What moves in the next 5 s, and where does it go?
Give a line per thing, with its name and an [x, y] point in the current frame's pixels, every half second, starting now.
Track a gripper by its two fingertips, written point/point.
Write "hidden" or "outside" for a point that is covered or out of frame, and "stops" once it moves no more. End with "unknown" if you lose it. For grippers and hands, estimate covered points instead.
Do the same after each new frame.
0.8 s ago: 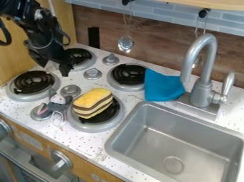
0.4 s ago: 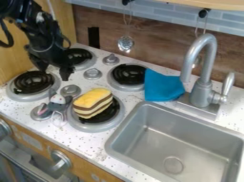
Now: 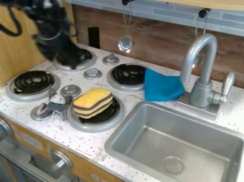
blue cloth: [162, 87] [162, 87] [162, 87] [162, 87] [163, 87] [161, 89] [160, 90] [154, 92] [147, 95] [142, 96] [137, 95]
black robot gripper: [51, 61]/[73, 69] [99, 69]/[119, 76] [132, 73]/[151, 81] [143, 75]/[162, 83] [152, 79]/[169, 88] [151, 84]/[169, 93] [150, 90]/[168, 98] [142, 91]/[161, 100] [134, 93]/[153, 103] [127, 95]/[146, 104] [118, 95]/[137, 103]

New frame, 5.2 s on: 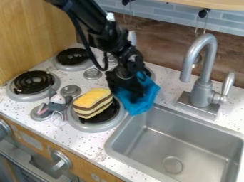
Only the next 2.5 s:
blue cloth: [135, 93] [129, 88] [116, 82] [98, 77] [98, 77] [100, 76]
black robot gripper: [114, 93]/[133, 102] [106, 88]/[126, 97] [93, 82]/[112, 90] [73, 76]/[93, 84] [76, 69]/[96, 76] [80, 54]/[102, 60]

